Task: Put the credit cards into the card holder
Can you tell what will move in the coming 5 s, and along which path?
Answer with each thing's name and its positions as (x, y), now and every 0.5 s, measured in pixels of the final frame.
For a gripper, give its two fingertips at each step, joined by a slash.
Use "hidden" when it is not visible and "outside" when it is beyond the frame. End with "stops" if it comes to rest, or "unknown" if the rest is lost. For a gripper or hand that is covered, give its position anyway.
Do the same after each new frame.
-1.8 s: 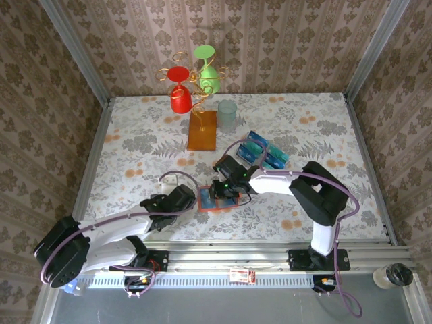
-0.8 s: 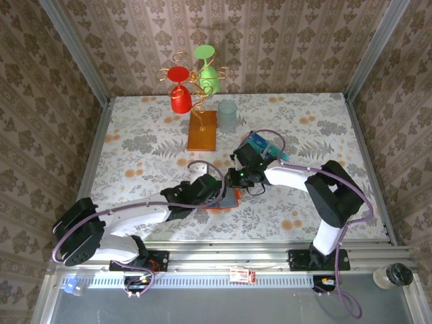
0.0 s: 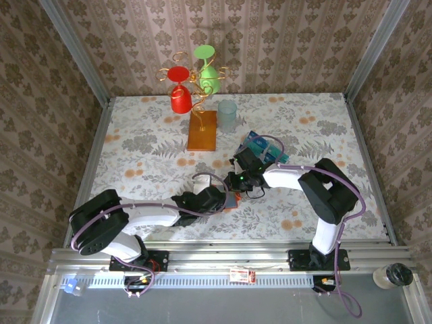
robot's left gripper: (196, 194)/(220, 195) (197, 195)/(220, 196) (197, 196)/(216, 197) (197, 196)/(216, 197) (197, 196)/(216, 197) (197, 196)/(216, 197) (197, 196)/(216, 197) (196, 196)/(217, 196) (183, 190)/(206, 189) (165, 191)/(188, 186) (165, 193)/(188, 188)
robot's right gripper: (225, 188)/(227, 188) (224, 188)/(226, 188) (222, 185)/(229, 186) (226, 190)/(233, 191) (226, 190)/(233, 191) (225, 188)/(232, 190) (223, 189)/(230, 190) (219, 188)/(226, 190) (210, 186)/(220, 189) (199, 189)/(210, 192) (199, 189)/(210, 192)

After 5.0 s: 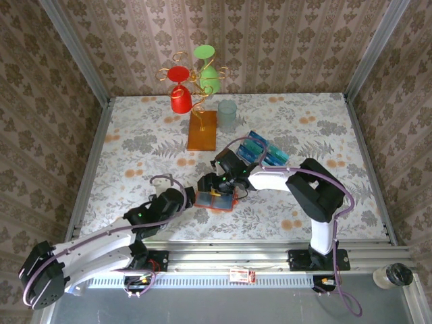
robot's left gripper: (165, 193)/(188, 188) (171, 188)/(195, 186) (180, 184)/(204, 184) (181, 185)/(204, 185) (180, 188)/(203, 188) (178, 192)/(202, 192) stops
robot's right gripper: (199, 189)/(210, 192) (206, 185)/(216, 188) (227, 186)/(240, 185) (234, 197)/(246, 195) (241, 196)/(243, 196) (245, 198)/(245, 198) (240, 194)/(251, 192) (258, 174)/(270, 172) (260, 171)/(269, 168) (261, 172)/(268, 169) (263, 172)/(264, 171)

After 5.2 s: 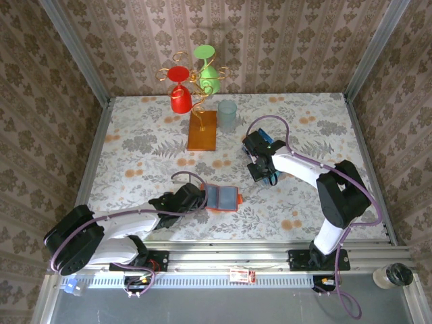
blue credit card: (250, 154) (250, 155) (234, 175) (223, 187) (219, 191) stops
robot's right gripper: (261, 172)/(261, 172) (256, 165)/(256, 165) (237, 176)/(237, 176) (224, 183)/(224, 183) (220, 190)/(220, 190) (220, 190)/(220, 190) (219, 188)/(219, 188) (225, 188)/(225, 188) (222, 185)/(222, 185) (222, 187)/(222, 187) (222, 189)/(222, 189)

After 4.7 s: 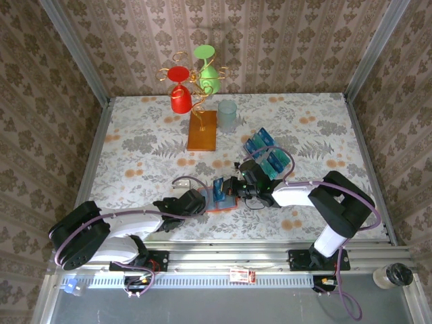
blue credit card: (219, 190) (218, 192) (218, 194) (218, 195) (219, 197) (218, 198) (217, 198) (215, 199) (213, 200) (210, 200) (209, 200)
robot's right gripper: (222, 188)/(222, 188) (221, 190)/(221, 190) (222, 192)/(222, 192) (221, 194)/(221, 194) (223, 196)/(223, 196) (222, 196)/(222, 196) (219, 196)/(219, 196) (220, 190)/(224, 190) (220, 195)/(221, 195) (214, 196)/(215, 196) (214, 195)/(215, 195)

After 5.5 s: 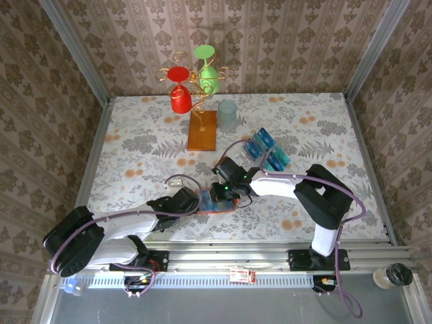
robot's left gripper: (168, 201)/(192, 199) (168, 201)/(191, 199) (168, 201)/(192, 198) (168, 201)/(192, 198) (167, 199)/(191, 197) (164, 200)/(187, 195) (164, 201)/(187, 198) (164, 201)/(187, 197) (164, 201)/(187, 197) (163, 200)/(187, 195) (168, 189)/(192, 185)
robot's right gripper: (213, 198)/(214, 198) (208, 200)/(208, 200) (210, 197)/(211, 197) (212, 199)/(212, 199) (210, 199)/(210, 199) (210, 198)/(211, 198) (209, 198)/(210, 198) (210, 199)/(210, 199) (208, 201)/(209, 201) (208, 200)/(208, 200) (218, 189)/(219, 189)

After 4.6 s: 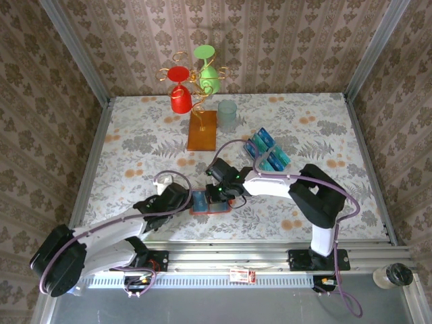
robot's left gripper: (163, 198)/(186, 194) (173, 188)/(197, 185) (187, 193)/(211, 192) (187, 196)/(210, 196) (187, 198)/(209, 198) (187, 198)/(210, 198) (189, 198)/(211, 199) (189, 199)/(206, 200) (189, 199)/(205, 199) (189, 199)/(206, 199) (182, 195)/(205, 195)
robot's right gripper: (209, 199)/(209, 199) (221, 189)/(222, 189) (223, 189)/(224, 189) (219, 192)/(220, 192) (219, 192)/(220, 192) (219, 192)/(220, 192) (217, 196)/(217, 196) (216, 195)/(218, 195) (217, 194)/(223, 194) (214, 193)/(220, 193) (208, 191)/(218, 192)

